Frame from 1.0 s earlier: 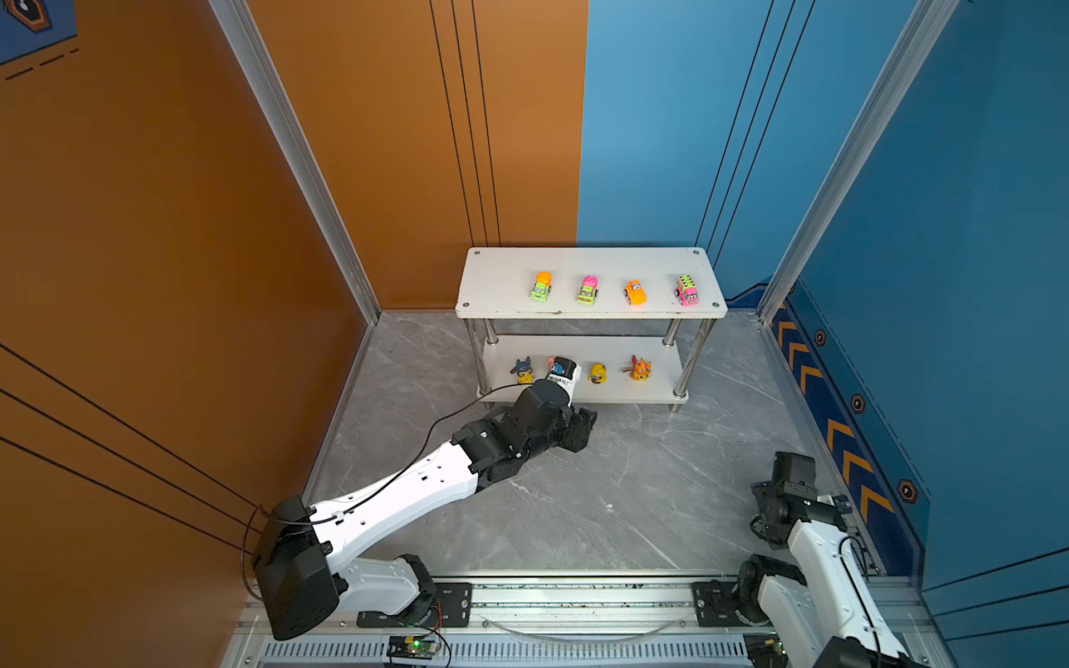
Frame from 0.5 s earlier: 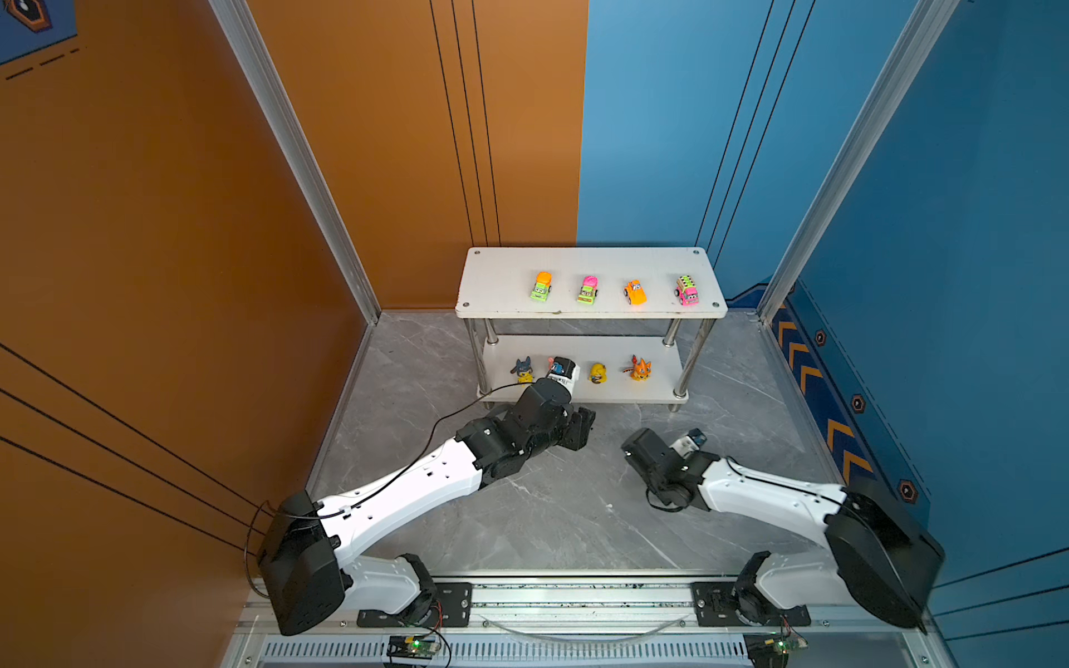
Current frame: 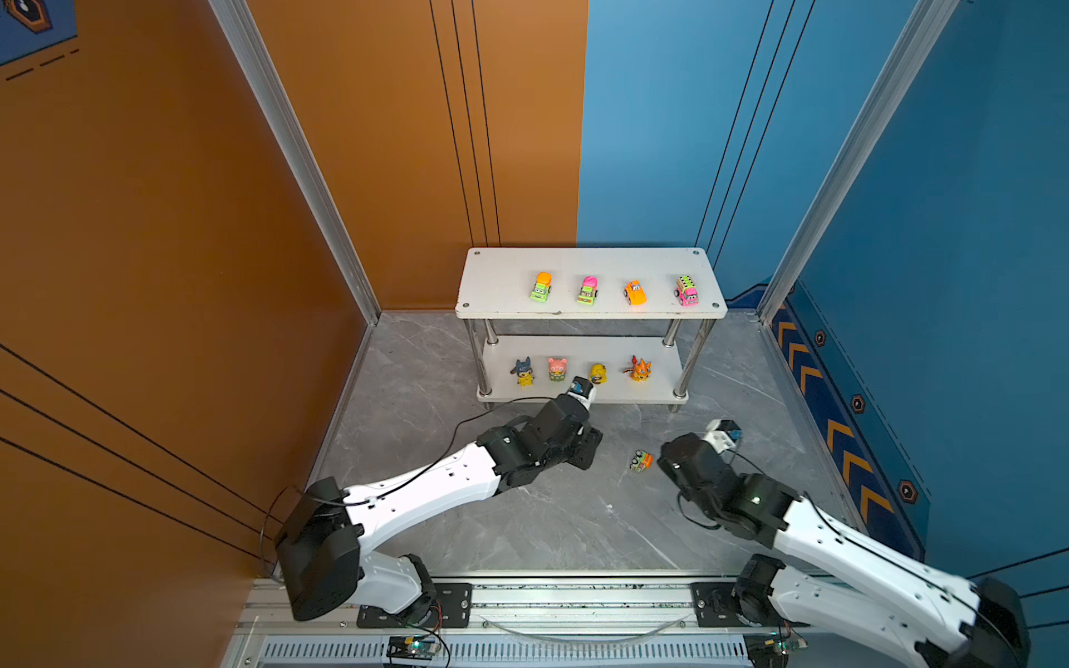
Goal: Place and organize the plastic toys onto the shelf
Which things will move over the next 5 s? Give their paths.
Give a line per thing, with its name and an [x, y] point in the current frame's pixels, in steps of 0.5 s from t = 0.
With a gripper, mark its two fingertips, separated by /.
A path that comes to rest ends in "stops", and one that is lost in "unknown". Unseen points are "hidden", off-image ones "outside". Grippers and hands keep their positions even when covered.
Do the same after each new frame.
orange and green toy truck: [641, 459] hidden hidden hidden hidden [596, 458] [596, 458] [596, 458] [580, 468] [580, 468] hidden
robot's left gripper: [583, 430]/[602, 438] [655, 466]/[656, 467] [648, 456]/[648, 457] [627, 450]/[628, 450] [600, 454]/[601, 454] [578, 448]/[579, 448] [598, 450]/[598, 451] [590, 453]/[591, 453] [559, 470]/[559, 470] [568, 465]/[595, 471] [576, 468]/[596, 474]
robot's right gripper: [666, 447]/[672, 454] [708, 500]/[709, 500] [702, 494]/[703, 495] [699, 490]/[700, 490] [680, 483]/[681, 484] [653, 475]/[654, 476] [642, 469]/[643, 470] [646, 463]/[647, 464] [632, 465]/[633, 465] [633, 452]/[634, 452] [666, 458]/[668, 458]

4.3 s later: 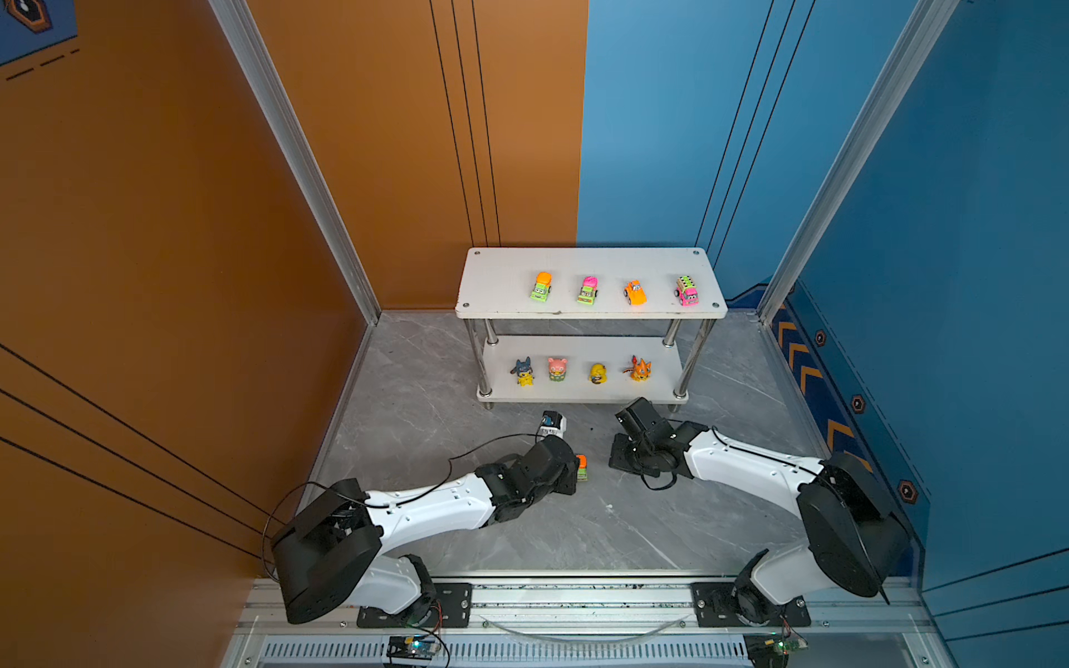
robot's left gripper: [563, 460]/[580, 463] [572, 471]/[598, 479] [582, 463]/[599, 468] [574, 464]/[596, 469] [573, 464]/[595, 469] [575, 452]/[585, 455] [523, 318]/[538, 319] [486, 280]/[499, 280] [483, 286]/[495, 285] [475, 289]/[504, 287] [483, 286]/[526, 291]
robot's right gripper: [617, 458]/[618, 459] [658, 457]/[660, 457] [673, 457]/[674, 458] [670, 462]/[671, 463] [669, 463]/[670, 463] [670, 462]/[671, 463] [665, 469]/[666, 469] [663, 472]/[664, 472] [662, 473]/[663, 473] [662, 474]/[663, 474] [675, 463]/[680, 465]

